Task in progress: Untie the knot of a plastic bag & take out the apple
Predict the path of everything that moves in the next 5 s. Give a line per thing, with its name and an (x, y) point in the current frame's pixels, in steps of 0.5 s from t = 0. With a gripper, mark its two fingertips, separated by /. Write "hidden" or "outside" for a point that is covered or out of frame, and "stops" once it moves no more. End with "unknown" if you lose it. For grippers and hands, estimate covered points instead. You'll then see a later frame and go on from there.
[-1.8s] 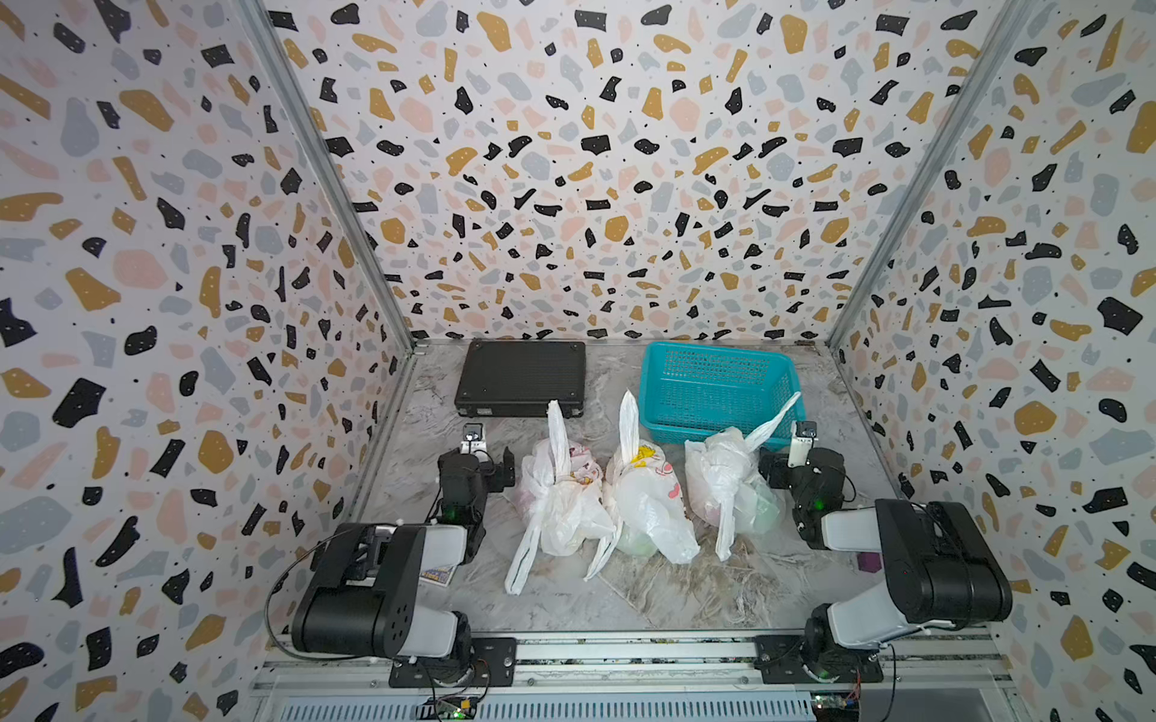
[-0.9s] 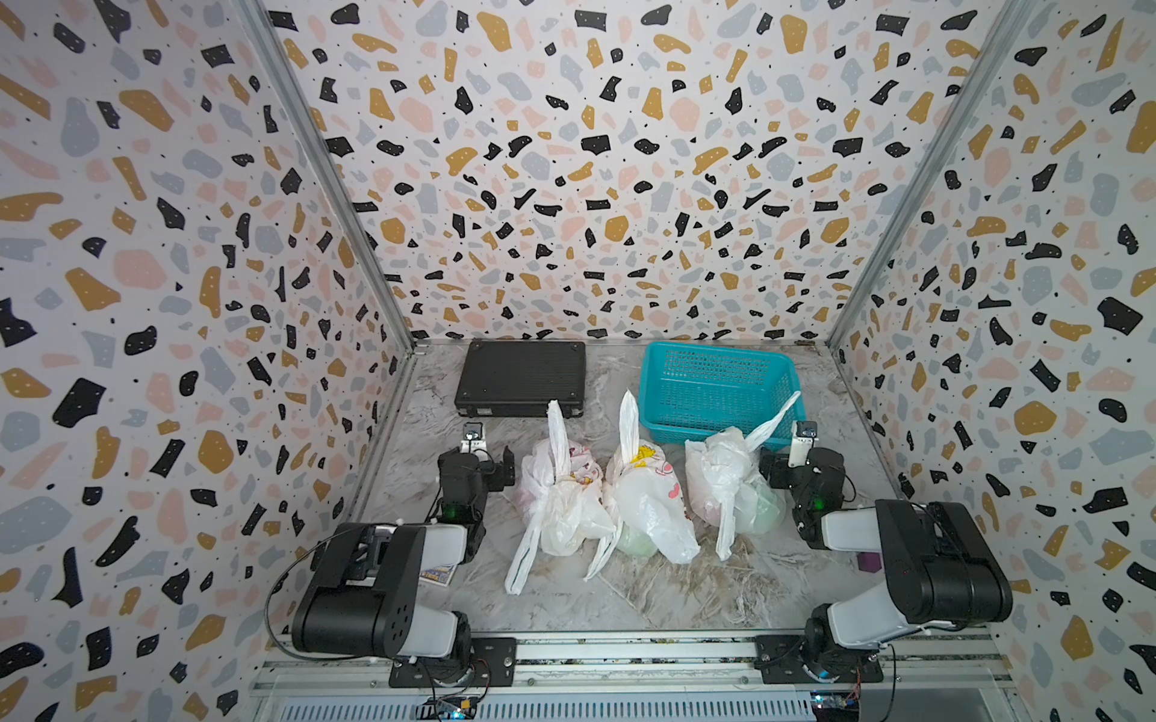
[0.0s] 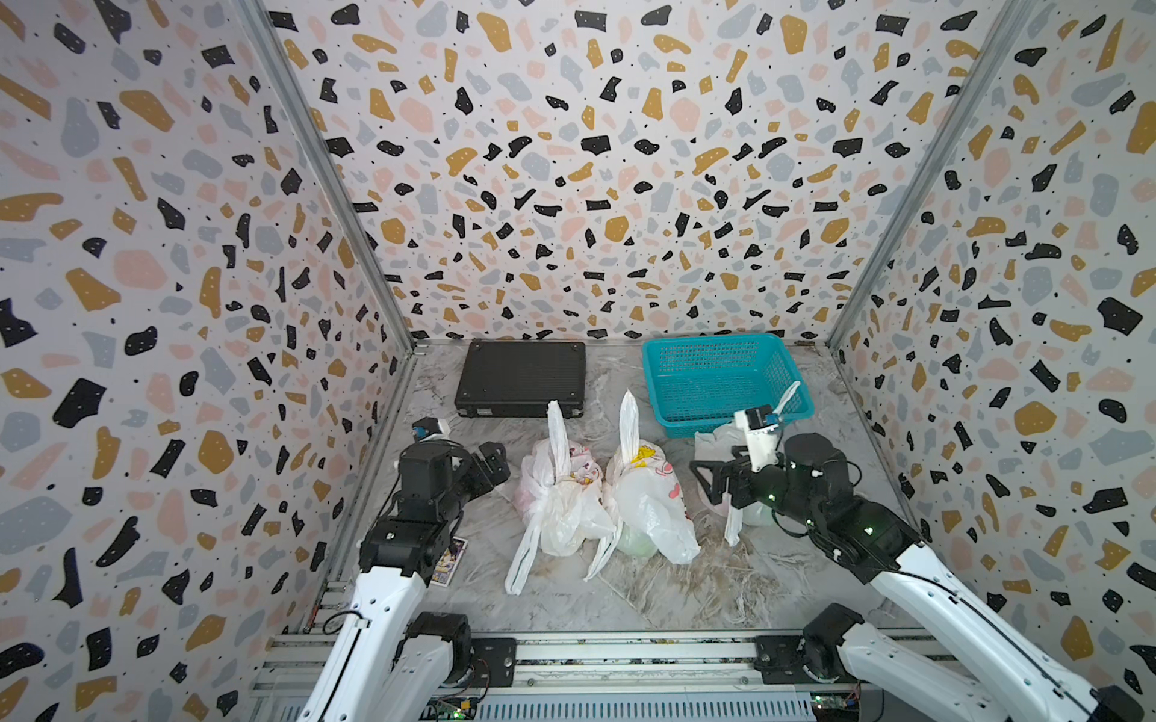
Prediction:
white plastic bag with red and yellow fruit: (564, 500) (562, 498) (556, 496) (567, 500) (577, 504) (586, 495) (586, 490) (580, 491) (589, 489) (596, 483) (603, 476)
white knotted bag with red and yellow print: (647, 498) (641, 496) (639, 495) (652, 493) (665, 492) (683, 488) (692, 486) (694, 486) stops
left gripper: (495, 444)/(509, 473) (504, 451)/(518, 478) (515, 453)/(524, 478) (534, 462)/(540, 483) (554, 471)/(557, 487) (541, 470)/(543, 484) (524, 471)/(527, 483) (522, 473)/(526, 486) (513, 478)/(515, 489) (554, 478)/(547, 499) (573, 475)/(563, 497)
right gripper: (692, 464)/(713, 502) (591, 511)/(598, 547) (578, 500)/(585, 531) (589, 500)/(596, 524) (601, 500)/(608, 517) (633, 490)/(639, 505) (640, 499)/(656, 521) (603, 498)/(614, 516) (648, 471)/(652, 484) (638, 455)/(644, 467) (637, 441)/(645, 454)

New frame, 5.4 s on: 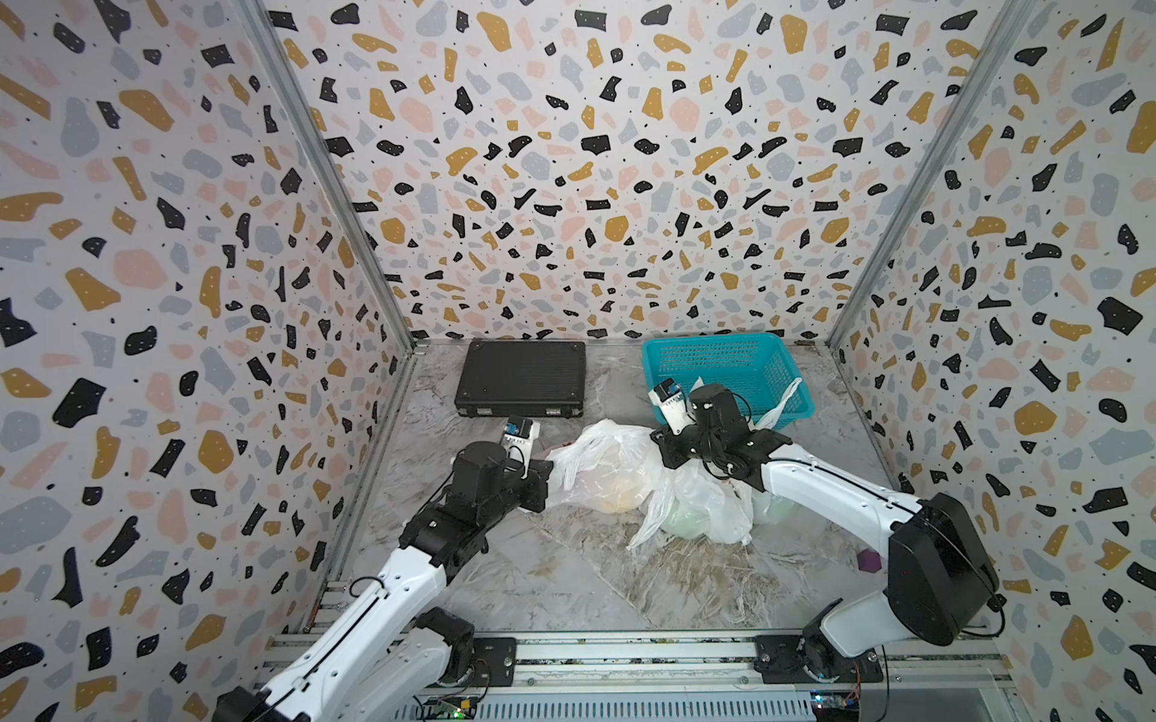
white plastic bag with red and yellow fruit: (607, 469) (598, 442) (586, 450) (583, 427) (581, 442) (590, 455) stops
left gripper: (551, 466)/(549, 477) (529, 439)/(531, 449) (547, 418)/(544, 431) (548, 379)/(544, 392) (542, 428)/(538, 440) (530, 428)/(531, 458) (542, 442)/(539, 467) (549, 453)/(545, 471) (553, 462)/(549, 473) (547, 456)/(544, 467) (544, 456)/(541, 466)
right gripper: (652, 435)/(659, 448) (676, 422)/(681, 433) (632, 422)/(650, 442) (629, 370)/(638, 385) (636, 424)/(645, 436) (649, 471)/(667, 493) (677, 462)/(668, 488) (671, 473)/(667, 496) (656, 491)/(667, 511) (637, 486)/(641, 505) (616, 468)/(620, 488)

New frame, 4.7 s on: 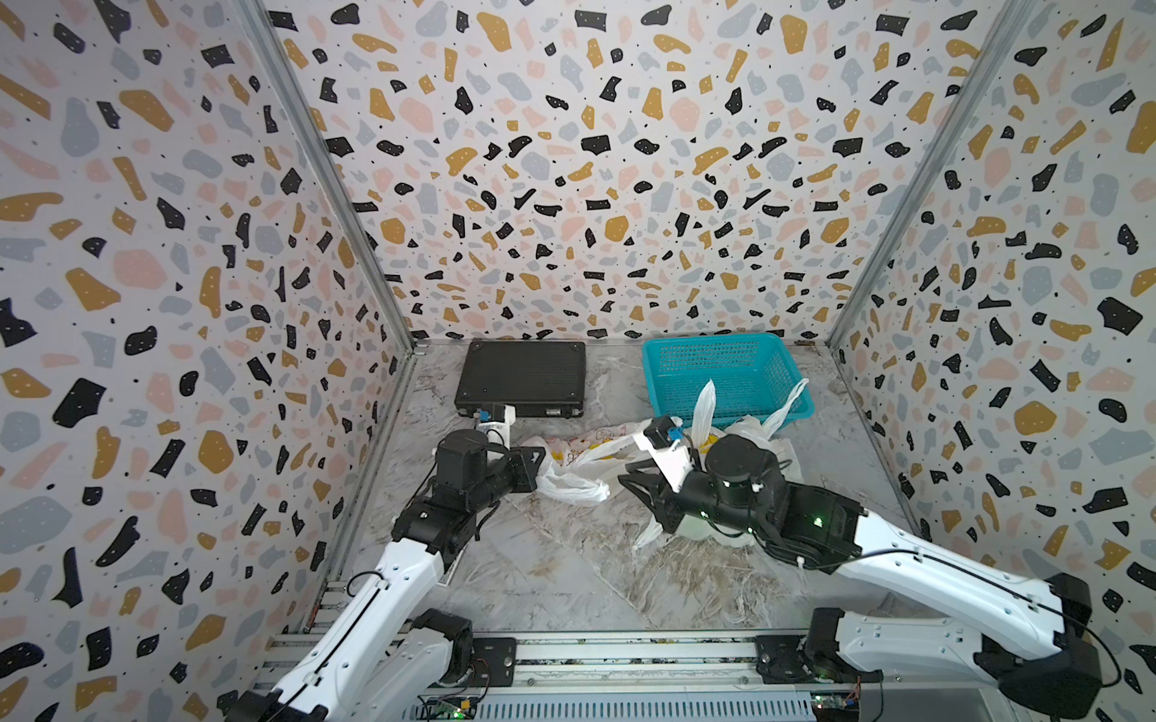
right gripper: (627, 464)/(620, 480) (609, 471)/(620, 493) (592, 482)/(601, 500) (613, 503)/(622, 523) (589, 497)/(607, 529) (584, 486)/(600, 513) (592, 484)/(604, 510) (588, 482)/(602, 508) (589, 520)/(595, 537) (591, 534)/(590, 548) (587, 494)/(592, 515)

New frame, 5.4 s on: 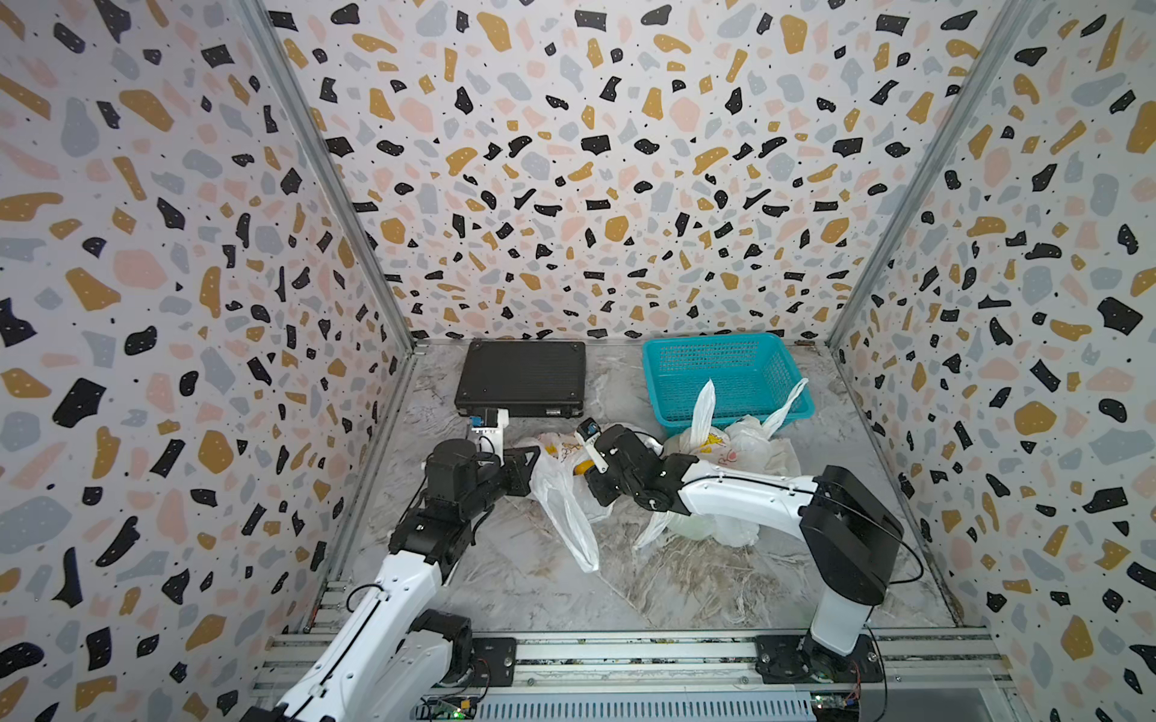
yellow fruit: (589, 473) (589, 476) hidden hidden hidden hidden (650, 390) hidden (704, 388) (698, 376) (713, 374)
right gripper: (583, 464)/(594, 491) (600, 497)/(602, 522) (588, 472)/(594, 499) (573, 451)/(583, 476) (575, 449)/(585, 473) (608, 427)/(619, 448) (672, 382)/(683, 398) (727, 359)/(727, 379) (692, 409)/(686, 430) (645, 464)/(635, 481) (605, 471)/(598, 487)

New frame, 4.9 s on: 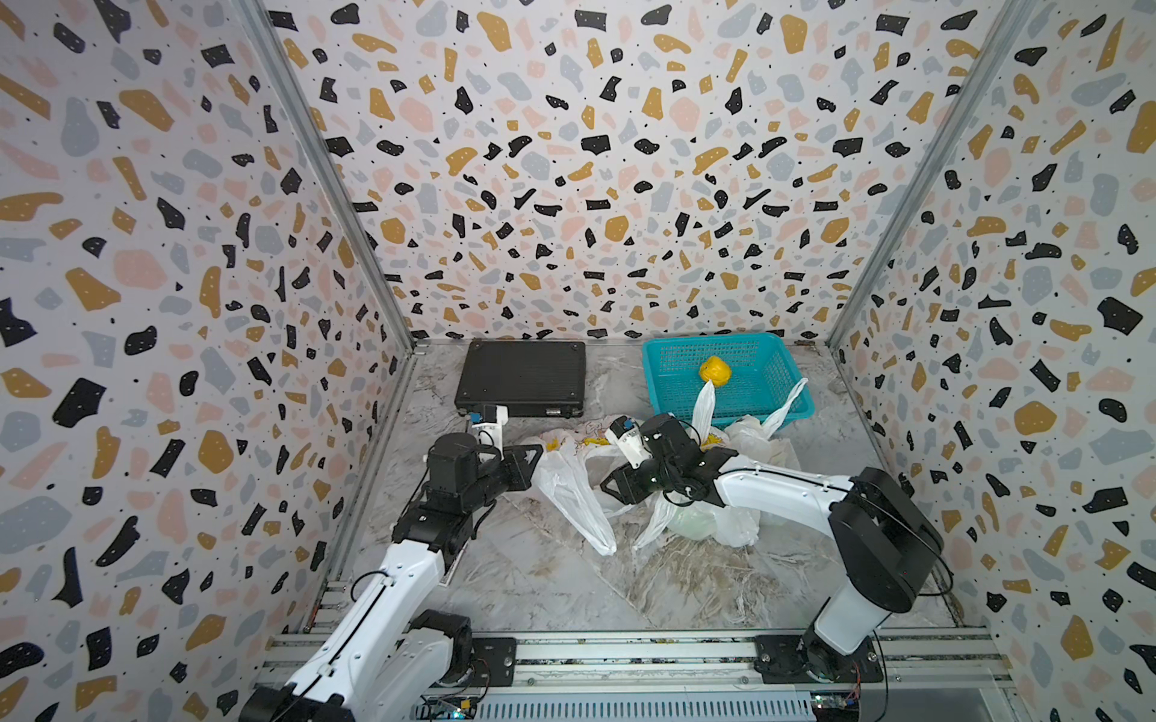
red apple: hidden hidden hidden (601, 456) (657, 421) (737, 350) (728, 399) (731, 403) stops
right gripper: (609, 471)/(603, 487) (575, 462)/(579, 484) (578, 461)/(588, 479) (591, 463)/(606, 474) (645, 432)/(666, 437) (723, 360)/(737, 372) (715, 366)/(715, 390) (677, 411)/(674, 432) (638, 455)/(633, 475) (600, 486)/(596, 506) (572, 464)/(577, 489)

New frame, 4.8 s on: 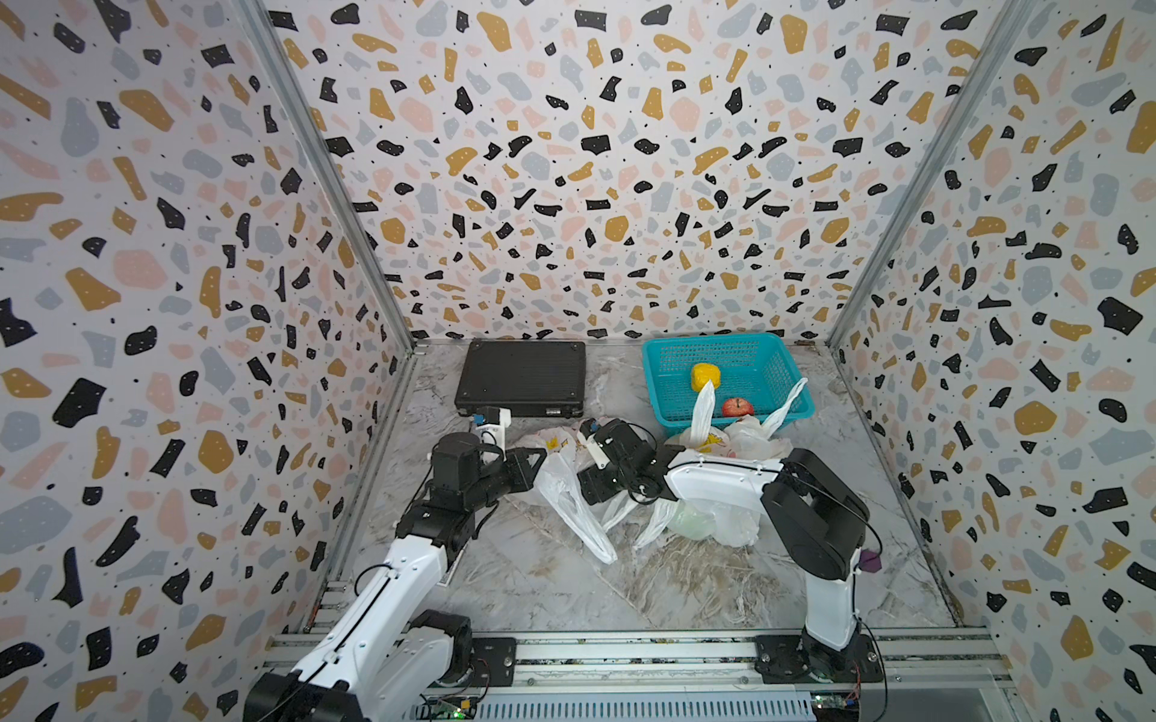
white plastic bag with red and yellow fruit: (582, 475) (574, 457) (565, 449) (562, 457) (565, 460) (560, 460) (555, 450) (553, 445) (558, 457) (545, 458) (495, 453)
red apple: hidden hidden hidden hidden hidden (565, 460) hidden hidden (578, 448) (615, 431) (688, 341)
left gripper: (547, 451)/(542, 460) (547, 453)/(542, 462) (546, 453)/(542, 462) (527, 458)/(524, 470) (530, 438)/(526, 449) (532, 456)/(527, 467) (531, 452)/(526, 463) (531, 451)/(525, 462) (524, 455)/(520, 466) (496, 442)/(498, 454) (452, 426)/(453, 439)
right gripper: (578, 473)/(585, 496) (564, 451)/(565, 478) (562, 444)/(562, 467) (575, 452)/(583, 478) (569, 465)/(586, 492) (557, 463)/(568, 487) (550, 449)/(552, 469) (550, 432)/(551, 452) (565, 448)/(580, 469) (603, 438)/(624, 447) (672, 347)/(695, 357)

